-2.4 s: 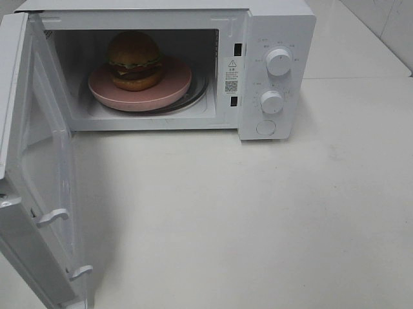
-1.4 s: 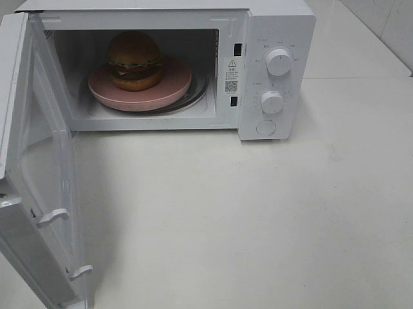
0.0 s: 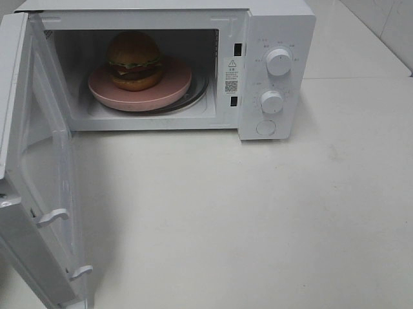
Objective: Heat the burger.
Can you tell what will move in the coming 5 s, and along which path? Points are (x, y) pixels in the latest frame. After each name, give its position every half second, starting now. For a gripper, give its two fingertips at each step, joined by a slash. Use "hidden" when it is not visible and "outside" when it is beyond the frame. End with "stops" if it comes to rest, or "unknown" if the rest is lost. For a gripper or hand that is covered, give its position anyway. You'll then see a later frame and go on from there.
white microwave door: (34, 158) (34, 158) (34, 158) (39, 156) (72, 144) (114, 119) (125, 100) (134, 85) (133, 82) (132, 80) (132, 79)
left gripper: outside outside outside outside (25, 113)/(30, 118) (72, 97)/(78, 102) (117, 76)/(124, 80) (158, 57)/(165, 61) (180, 52)/(187, 55) (197, 48)/(205, 51) (195, 52)/(202, 55)

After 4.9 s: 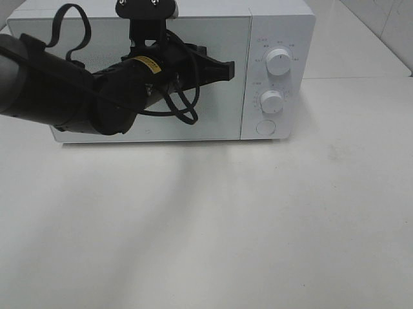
left gripper: (197, 50)/(205, 52) (184, 62)/(191, 65) (194, 86)/(202, 90) (165, 110)/(175, 115) (41, 77)/(51, 81) outside outside outside outside outside outside

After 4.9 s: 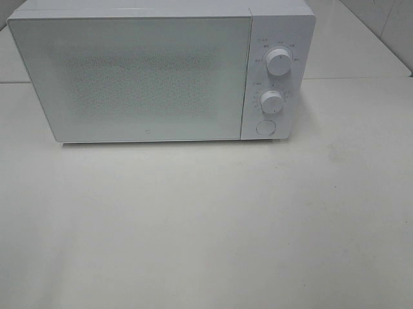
right gripper: outside outside outside outside outside outside outside outside (348, 90)/(406, 93) (317, 111)/(382, 113) (288, 123)/(352, 123)

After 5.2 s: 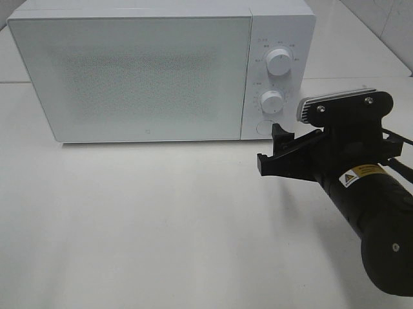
right gripper: (276, 126)/(339, 126) (271, 117)/(332, 116) (260, 104)/(317, 105) (253, 94)/(305, 96) (249, 94)/(299, 95) (246, 98)/(295, 98) (249, 98)/(296, 98) (256, 99)/(288, 99) (260, 98)/(283, 101) (264, 93)/(280, 107) (269, 91)/(274, 111)

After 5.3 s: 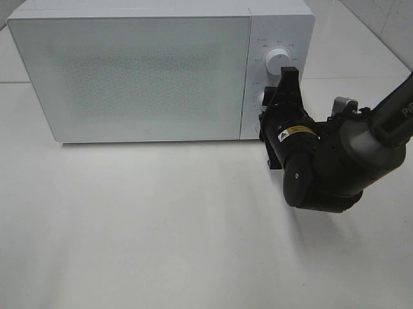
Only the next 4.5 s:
right gripper: (272, 90)/(270, 112) (273, 90)/(268, 112) (272, 89)/(270, 113) (269, 82)/(267, 126) (259, 74)/(274, 129) (257, 91)/(295, 117) (272, 94)/(327, 104) (345, 74)/(385, 82) outside outside

